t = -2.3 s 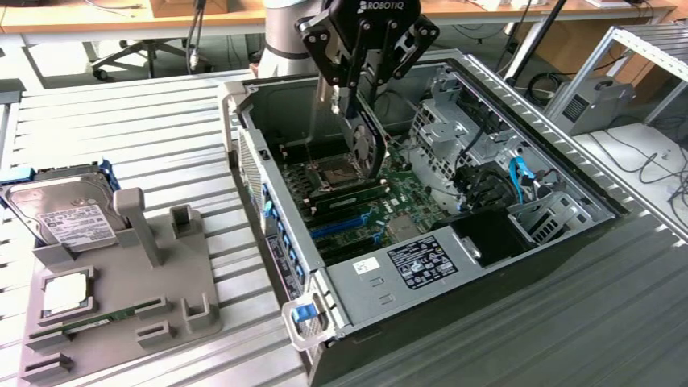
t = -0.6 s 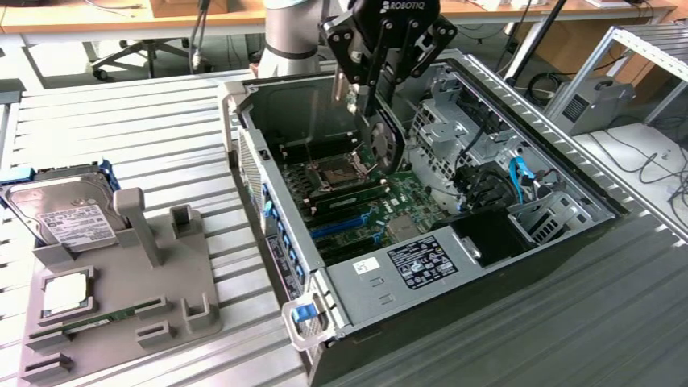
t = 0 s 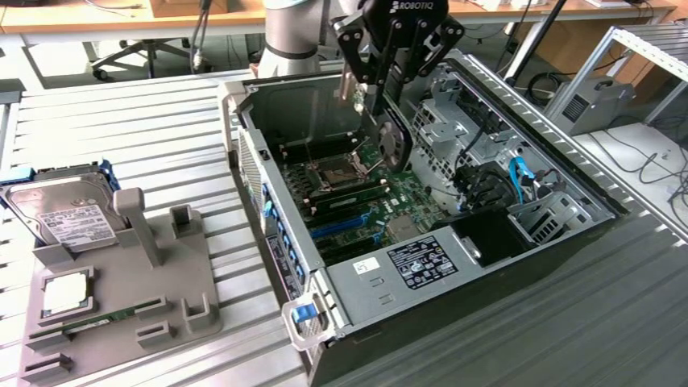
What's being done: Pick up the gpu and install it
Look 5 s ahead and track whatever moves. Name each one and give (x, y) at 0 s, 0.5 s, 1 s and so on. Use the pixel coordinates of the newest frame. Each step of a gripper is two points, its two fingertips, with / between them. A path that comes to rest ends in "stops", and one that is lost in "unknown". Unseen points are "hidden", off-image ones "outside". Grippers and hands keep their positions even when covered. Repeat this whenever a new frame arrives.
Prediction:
graphics card with black fan: (380, 123) (384, 122) (389, 121) (395, 120) (400, 119) (405, 118) (411, 117) (416, 116) (421, 115) (427, 115) (432, 114)
gripper: (387, 107)/(374, 109) (393, 106)/(380, 108) (398, 106)/(385, 107) (403, 105)/(390, 107) (408, 104)/(396, 106) (413, 104)/(401, 106) (418, 103)/(406, 105) (424, 102)/(412, 104) (429, 102)/(417, 103) (434, 101)/(422, 103) (439, 101)/(427, 102)

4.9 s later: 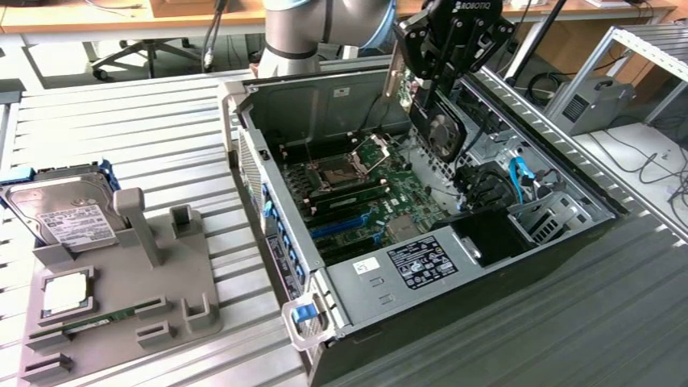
graphics card with black fan: (431, 114) (436, 112) (442, 112) (446, 111) (452, 109) (457, 109) (462, 108) (467, 107) (472, 106) (477, 105) (482, 105)
gripper: (438, 101)/(426, 102) (444, 100)/(432, 102) (449, 99)/(437, 101) (454, 99)/(442, 100) (460, 98)/(449, 99) (465, 97)/(454, 99) (470, 96)/(459, 98) (475, 96)/(464, 97) (481, 95)/(470, 97) (486, 94)/(475, 96) (490, 94)/(480, 95)

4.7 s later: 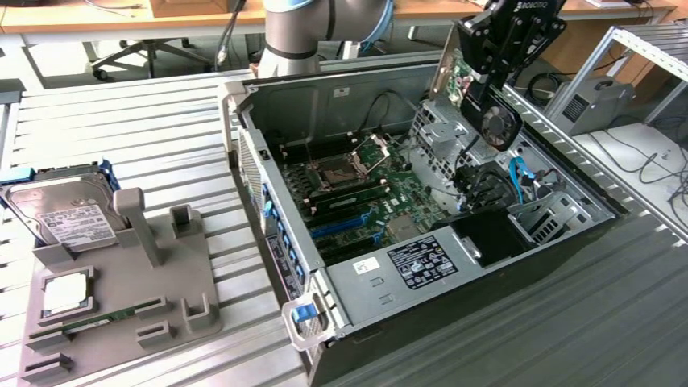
graphics card with black fan: (479, 105) (484, 105) (489, 103) (495, 102) (498, 102) (502, 101) (507, 100) (511, 100) (515, 99) (519, 98) (524, 98)
gripper: (487, 94)/(477, 96) (492, 93)/(482, 95) (498, 93)/(488, 94) (502, 92)/(492, 94) (507, 91)/(497, 93) (511, 91)/(501, 92) (514, 90)/(505, 92) (519, 90)/(509, 91) (523, 89)/(514, 90) (527, 88)/(518, 90) (533, 87)/(524, 89)

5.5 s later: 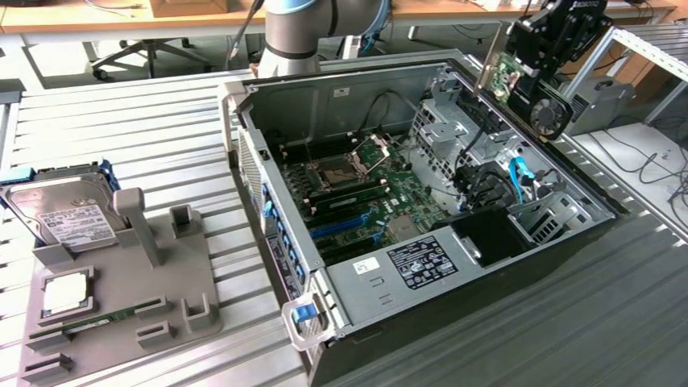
graphics card with black fan: (528, 97) (532, 96) (536, 95) (540, 94) (545, 94) (549, 92) (553, 92) (557, 91) (561, 90) (565, 89) (569, 89)
gripper: (537, 87)/(528, 88) (541, 86)/(532, 88) (545, 86)/(537, 87) (549, 85)/(540, 86) (554, 84)/(545, 86) (558, 84)/(549, 85) (561, 83)/(553, 84) (566, 82)/(558, 84) (569, 82)/(561, 83) (573, 81)/(565, 83) (577, 81)/(569, 82)

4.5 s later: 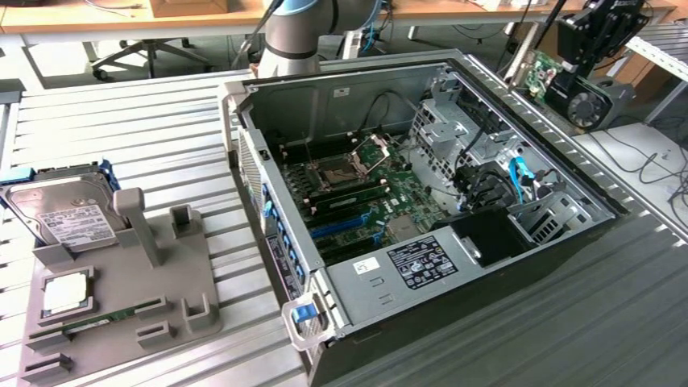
graphics card with black fan: (565, 89) (569, 89) (569, 89) (568, 89) (556, 92) (545, 95) (533, 98) (515, 106) (497, 114) (480, 122) (465, 131)
gripper: (573, 81)/(565, 83) (577, 81)/(569, 82) (579, 80)/(572, 81) (576, 81)/(568, 82) (566, 83)/(558, 84) (555, 85)/(546, 86) (538, 90)/(529, 91) (519, 99)/(510, 100) (502, 107)/(492, 109) (486, 115)/(476, 116) (473, 123)/(463, 124)

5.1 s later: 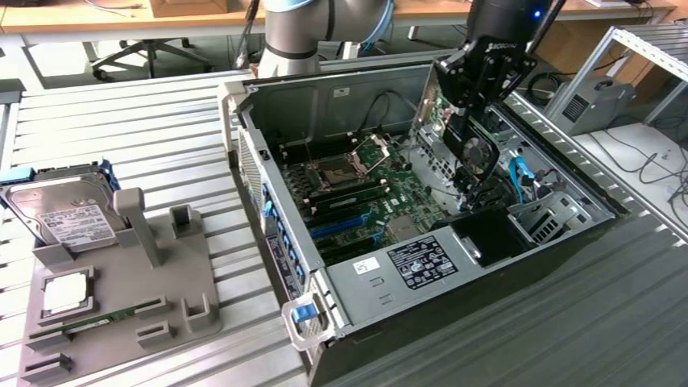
graphics card with black fan: (462, 133) (455, 139) (445, 146) (435, 154) (429, 152) (422, 150) (416, 149) stops
gripper: (470, 124)/(460, 126) (461, 132)/(451, 134) (456, 137)/(447, 140) (442, 145)/(433, 147) (432, 142)/(423, 145) (423, 137)/(413, 139) (417, 139)/(408, 142) stops

